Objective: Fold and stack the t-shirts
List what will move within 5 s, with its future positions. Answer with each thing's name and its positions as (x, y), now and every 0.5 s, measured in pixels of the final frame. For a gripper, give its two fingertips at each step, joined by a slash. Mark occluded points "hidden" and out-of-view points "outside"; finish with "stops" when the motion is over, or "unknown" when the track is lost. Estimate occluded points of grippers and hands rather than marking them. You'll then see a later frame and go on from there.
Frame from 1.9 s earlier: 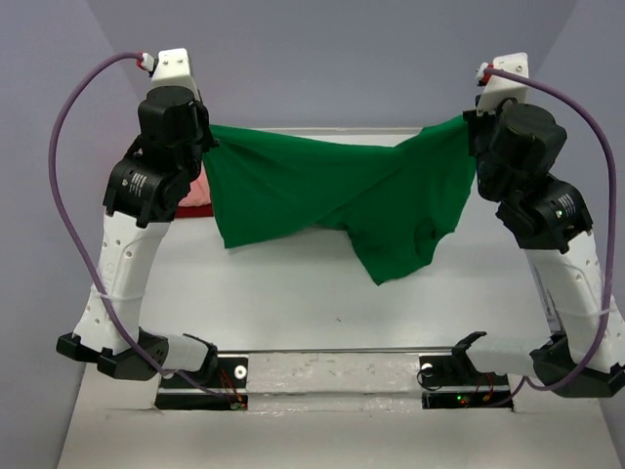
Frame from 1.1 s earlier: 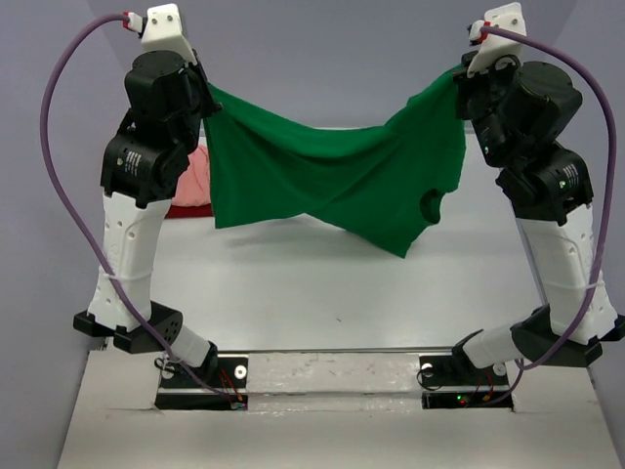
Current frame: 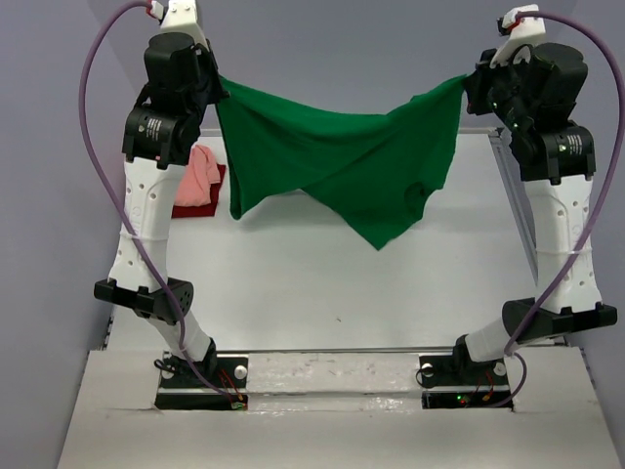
green t-shirt: (342, 155) (342, 163) (336, 173) (321, 186) (336, 181) (359, 172) (405, 182) (432, 156) (400, 212) (350, 178) (350, 169)
robot's left gripper: (213, 73)/(213, 73) (215, 70)/(215, 70) (205, 76)/(205, 76) (208, 82)/(208, 82) (218, 91)/(218, 91) (169, 100)/(169, 100) (209, 82)/(209, 82) (209, 79)/(209, 79) (203, 77)/(203, 77) (175, 84)/(175, 84) (151, 73)/(151, 73)
robot's right gripper: (464, 78)/(464, 78) (449, 64)/(449, 64) (485, 93)/(485, 93) (471, 107)/(471, 107) (489, 112)/(489, 112) (566, 112)/(566, 112) (601, 38)/(601, 38) outside (540, 52)/(540, 52) (534, 89)/(534, 89) (567, 83)/(567, 83)

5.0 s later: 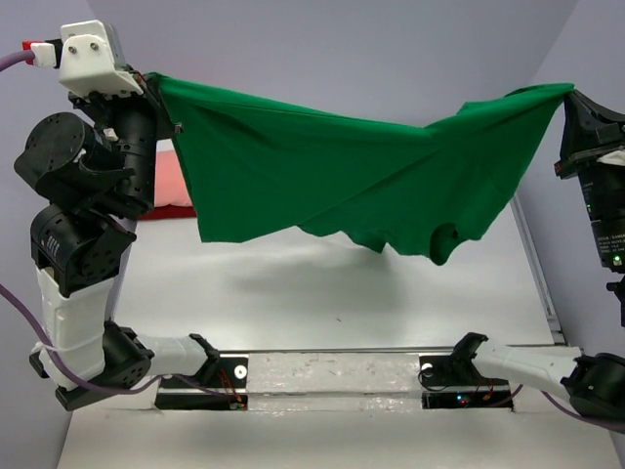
green t-shirt: (350, 169) (347, 191) (352, 215) (341, 210) (331, 204) (331, 200) (330, 205) stops
robot's left gripper: (151, 73)/(151, 73) (132, 106)/(132, 106) (173, 113)/(173, 113) (234, 106)/(234, 106) (242, 100)/(242, 100) (239, 101)/(239, 101) (214, 119)/(242, 115) (207, 121)/(240, 113) (226, 158)/(227, 158) (247, 155)/(247, 155) (226, 143)/(261, 138)
robot's right gripper: (567, 83)/(567, 83) (603, 117)/(603, 117) (558, 122)/(558, 122) (439, 127)/(439, 127) (413, 111)/(413, 111) (420, 106)/(420, 106) (409, 122)/(438, 118) (400, 157)/(418, 156) (368, 268)/(368, 268) (321, 261)/(321, 261) (327, 271)/(327, 271)

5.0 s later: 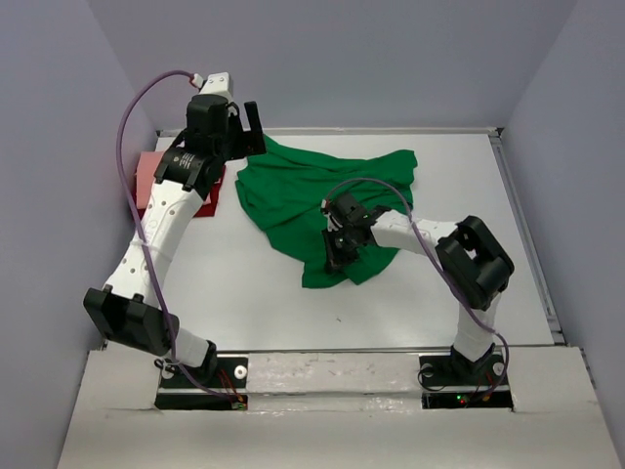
green t-shirt: (329, 207) (331, 210) (346, 224) stops
robot's left gripper: (226, 142)/(262, 137) (225, 143)/(261, 138) (228, 140)/(264, 136) (229, 145)/(265, 141) (244, 167)/(272, 165) (236, 150)/(264, 145) (243, 173)/(270, 168) (242, 179)/(267, 173) (245, 176)/(264, 172) (247, 176)/(261, 173) (250, 177)/(259, 175)
robot's right gripper: (327, 272)/(327, 272) (344, 284)/(344, 284) (395, 310)/(395, 310) (378, 246)/(380, 246) (411, 173)/(416, 175) (408, 161)/(422, 165) (412, 160)/(426, 164) (416, 148)/(430, 152) (418, 156)/(431, 160) (420, 153)/(434, 157) (422, 155)/(436, 159)

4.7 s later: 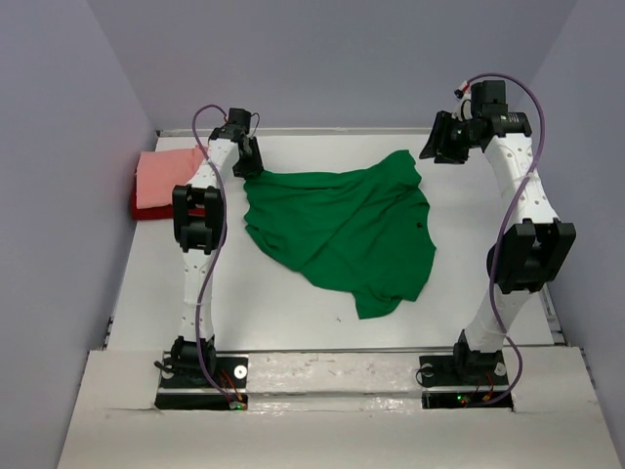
green t-shirt: (349, 227) (345, 224) (342, 222) (342, 222) (343, 224) (343, 224) (343, 224) (343, 224) (343, 224) (341, 220) (339, 216)
robot's left gripper: (248, 177)/(259, 174) (255, 176)/(255, 176) (258, 136)/(258, 136) (236, 134)/(239, 133) (243, 146)/(249, 144) (245, 191)/(252, 190) (247, 203)/(255, 202) (245, 205)/(254, 205) (237, 206)/(263, 204) (240, 203)/(272, 202) (241, 201)/(273, 200)
robot's right gripper: (421, 156)/(434, 160) (422, 157)/(435, 161) (417, 184)/(429, 188) (393, 192)/(408, 195) (389, 254)/(408, 260) (389, 271)/(408, 277) (376, 308)/(394, 313) (378, 298)/(397, 304) (375, 294)/(394, 300) (380, 302)/(386, 304) (380, 281)/(380, 281)

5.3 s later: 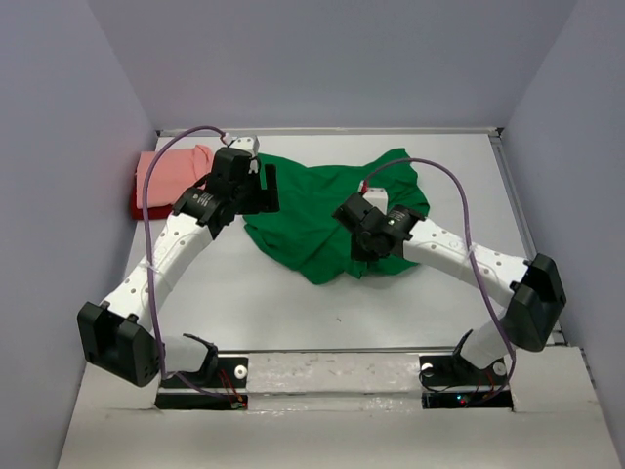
green t-shirt: (338, 213) (340, 216) (340, 216) (340, 216) (340, 216) (339, 215) (338, 214) (338, 213) (338, 211) (333, 199) (340, 194)
robot's left gripper: (245, 201)/(277, 200) (246, 200)/(278, 199) (248, 200)/(280, 200) (249, 198)/(280, 199) (247, 193)/(279, 194) (244, 193)/(277, 195) (244, 194)/(277, 195) (244, 194)/(277, 195) (244, 218)/(276, 219) (244, 239)/(276, 239) (253, 242)/(285, 243)
robot's right gripper: (362, 253)/(362, 253) (343, 224)/(372, 222) (374, 266)/(382, 266) (364, 287)/(381, 289) (350, 279)/(367, 280) (351, 274)/(368, 275) (349, 268)/(362, 268) (356, 272)/(356, 272) (373, 255)/(373, 255) (377, 210)/(377, 210) (400, 157)/(400, 157)

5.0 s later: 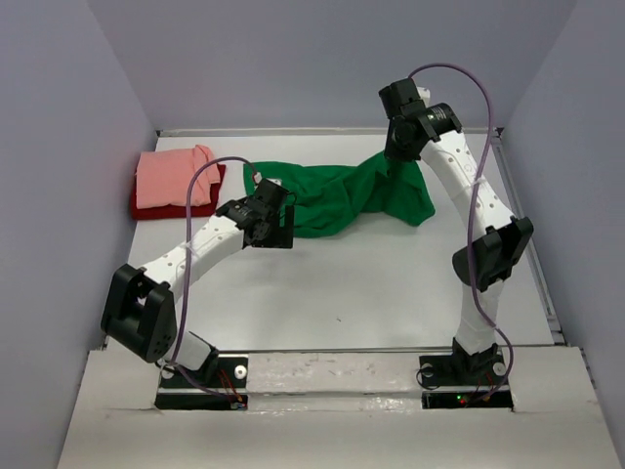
green t-shirt: (340, 194) (341, 194) (342, 195) (344, 195) (345, 195) (352, 196) (347, 210) (375, 223) (367, 252) (369, 253) (349, 228)
robot's left gripper: (253, 242)/(285, 243) (278, 241)/(307, 247) (299, 214)/(327, 220) (296, 217)/(324, 223) (303, 230)/(305, 231) (295, 212)/(295, 212) (279, 193)/(279, 193) (237, 211)/(237, 211) (254, 216)/(254, 216) (275, 213)/(275, 213) (258, 192)/(258, 192)
robot's right gripper: (399, 157)/(399, 157) (392, 174)/(392, 174) (398, 178)/(398, 178) (398, 178)/(398, 178) (400, 179)/(400, 179) (401, 185)/(401, 185) (437, 187)/(437, 187) (501, 173)/(501, 173) (522, 175)/(522, 175) (457, 192)/(457, 192) (418, 148)/(418, 148)

